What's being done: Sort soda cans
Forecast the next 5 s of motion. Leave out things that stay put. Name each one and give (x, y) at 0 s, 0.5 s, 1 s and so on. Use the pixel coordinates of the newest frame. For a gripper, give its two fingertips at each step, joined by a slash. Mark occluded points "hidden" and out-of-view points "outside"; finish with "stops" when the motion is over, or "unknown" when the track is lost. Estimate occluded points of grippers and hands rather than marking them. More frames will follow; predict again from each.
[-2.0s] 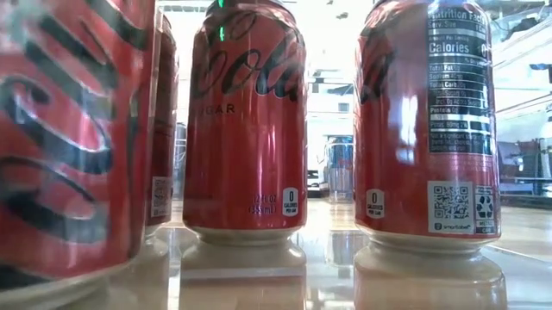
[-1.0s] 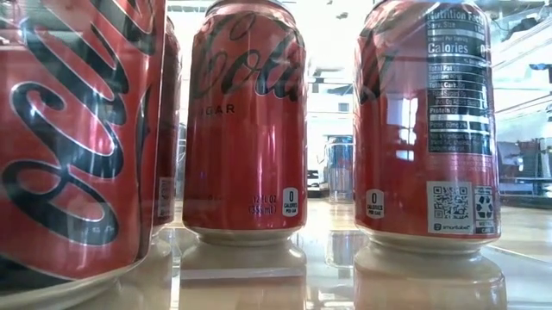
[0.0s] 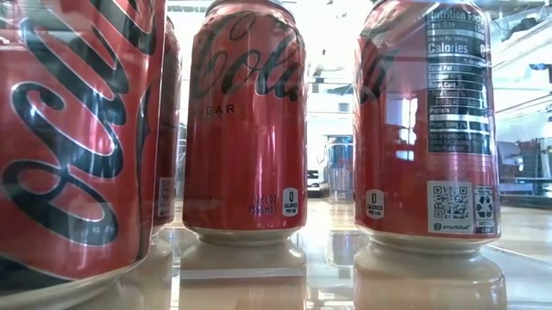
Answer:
red Coke Zero can: (426, 124) (426, 124) (426, 123) (448, 131) (316, 120) (287, 139) stops
red Coke Zero can: (247, 122) (247, 122) (247, 122) (247, 122) (244, 122) (235, 122) stops
robot's left gripper: outside outside outside outside (83, 5)/outside (83, 5)/outside (83, 5)/outside outside outside (123, 16)/(123, 16) (123, 29)/(123, 29)
robot's right gripper: outside/(382, 0) outside/(392, 41) (420, 44)/(399, 84) outside/(387, 35) outside/(322, 9) outside/(290, 77) outside/(301, 8) outside outside outside (349, 34)/(349, 34)

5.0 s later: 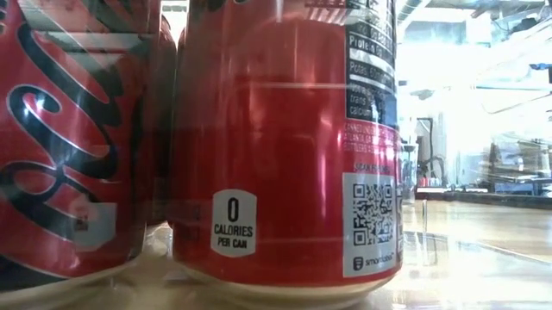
robot's left gripper: (123, 29)/(123, 29) (122, 48)/(122, 48) (172, 38)/(172, 38) (193, 61)/(193, 61) (178, 65)/(178, 65) (173, 78)/(173, 78) (156, 103)/(156, 103) (157, 125)/(157, 125) (172, 130)/(172, 130) (171, 105)/(171, 105) (167, 96)/(167, 96)
robot's right gripper: (349, 34)/(349, 34) (352, 70)/(352, 70) (351, 87)/(351, 87) (346, 75)/(346, 75) (359, 26)/(359, 26) (372, 63)/(372, 63) (387, 104)/(387, 104) (395, 112)/(395, 112) (401, 140)/(401, 140) (405, 170)/(405, 170) (387, 181)/(387, 181)

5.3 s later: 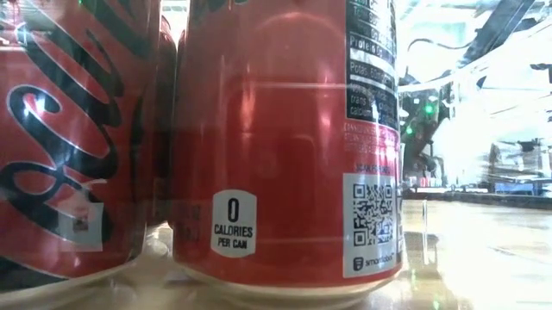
robot's right gripper: (379, 181)/(379, 181) (366, 171)/(366, 171) (352, 161)/(352, 161) (350, 156)/(350, 156) (352, 176)/(352, 176) (328, 179)/(328, 179) (311, 167)/(311, 167) (304, 157)/(304, 157) (304, 154)/(304, 155) (296, 97)/(301, 103) (278, 101)/(293, 119)

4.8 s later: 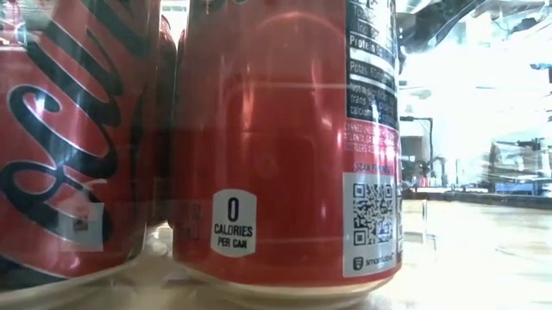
robot's right gripper: (285, 82)/(294, 95) (267, 118)/(283, 132) (269, 127)/(287, 136) (266, 115)/(282, 123) (265, 109)/(271, 119) (273, 129)/(273, 129) (267, 152)/(267, 152) (274, 155)/(274, 155) stops

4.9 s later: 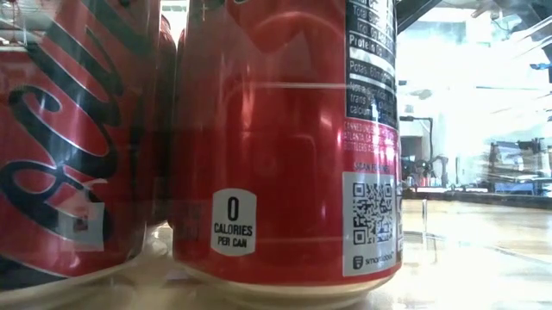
red Coca-Cola can with gold band: (73, 138) (73, 138) (73, 138) (73, 138) (73, 138) (73, 138) (73, 138) (73, 138) (73, 138) (73, 138) (108, 129)
red Coke Zero can: (287, 139) (287, 139) (287, 139) (287, 139) (287, 139) (287, 139) (287, 139) (287, 139) (287, 139) (287, 139) (317, 134)
red Coke Zero can: (117, 123) (117, 123) (117, 123) (117, 123) (117, 123) (117, 123) (117, 123) (117, 123) (117, 123) (117, 123) (168, 130)
clear plastic bin: (276, 151) (276, 151) (276, 151) (276, 151) (276, 151) (276, 151) (276, 151) (276, 151) (276, 151) (276, 151) (291, 153)
robot's left gripper: (159, 104)/(159, 104) (160, 103)/(160, 103) (163, 85)/(163, 85) (158, 66)/(158, 66) (157, 71)/(157, 71) (149, 70)/(149, 70) (138, 79)/(138, 79) (38, 75)/(38, 75) outside outside (103, 94)/(103, 94)
robot's right gripper: (275, 153)/(275, 153) (269, 139)/(272, 140) (293, 101)/(301, 108) (328, 87)/(328, 87) (326, 51)/(325, 58) (376, 22)/(367, 58) (400, 90)/(389, 110) (397, 95)/(392, 104) (376, 87)/(373, 97) (363, 78)/(358, 96) (369, 91)/(365, 106)

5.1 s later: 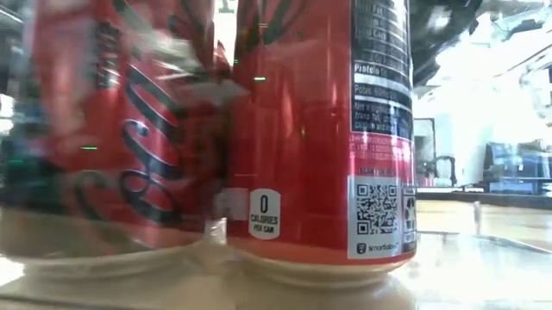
red Coca-Cola can with gold band: (114, 127) (179, 126) (198, 136) (206, 139) (210, 140) (210, 140) (210, 140) (210, 140) (212, 140) (255, 145) (296, 151)
red Coke Zero can: (322, 133) (313, 124) (293, 128) (291, 130) (291, 131) (292, 131) (292, 131) (292, 131) (293, 131) (323, 136) (352, 142)
red Coke Zero can: hidden hidden (314, 144) (317, 145) (319, 145) (319, 145) (319, 145) (319, 145) (320, 145) (358, 148) (393, 151)
clear plastic bin: (293, 153) (334, 155) (342, 155) (343, 155) (343, 155) (343, 155) (343, 155) (343, 155) (345, 155) (390, 152) (422, 152)
robot's left gripper: (115, 98)/(115, 98) (185, 124)/(185, 124) (217, 135)/(217, 135) (226, 138)/(225, 138) (219, 138)/(210, 138) (158, 121)/(149, 117) (95, 119)/(95, 119) (88, 136)/(88, 136) (127, 169)/(127, 169) (194, 158)/(194, 158) (253, 132)/(253, 132)
robot's right gripper: (375, 94)/(370, 108) (365, 93)/(366, 100) (362, 89)/(365, 96) (363, 94)/(367, 99) (361, 98)/(365, 102) (360, 111)/(368, 113) (366, 122)/(368, 122) (390, 145)/(390, 145) (417, 164)/(417, 164) (452, 165)/(452, 165) (486, 163)/(486, 163)

